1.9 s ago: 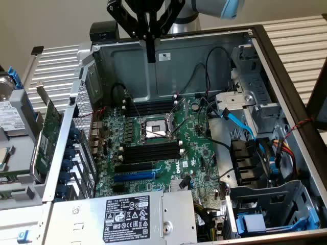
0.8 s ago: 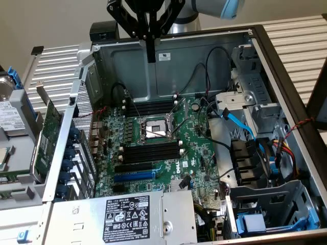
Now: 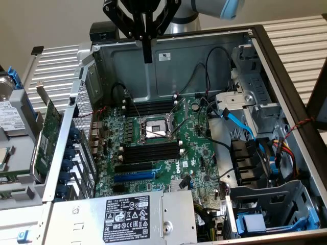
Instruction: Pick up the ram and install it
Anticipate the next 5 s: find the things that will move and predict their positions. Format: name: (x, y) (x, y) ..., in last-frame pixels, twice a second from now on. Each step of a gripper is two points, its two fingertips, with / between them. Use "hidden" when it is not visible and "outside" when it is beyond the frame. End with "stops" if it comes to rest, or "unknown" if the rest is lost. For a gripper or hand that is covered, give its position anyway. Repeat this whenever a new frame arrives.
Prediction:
black robot gripper: (146, 63)/(150, 63) (137, 64)/(142, 64) (129, 65)/(133, 65) (119, 67)/(123, 66) (107, 68)/(111, 68) (94, 70)/(99, 70) (81, 72)/(85, 71) (67, 74)/(71, 73) (55, 76)/(59, 76) (43, 79)/(47, 78) (34, 81)/(38, 80)

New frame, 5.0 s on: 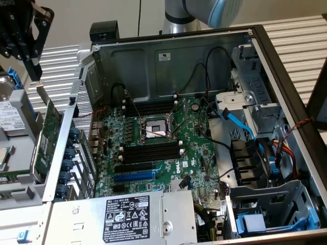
black robot gripper: (34, 81)/(38, 80) (22, 83)/(26, 82) (11, 85)/(15, 84) (0, 86)/(4, 86) outside outside outside outside outside outside outside

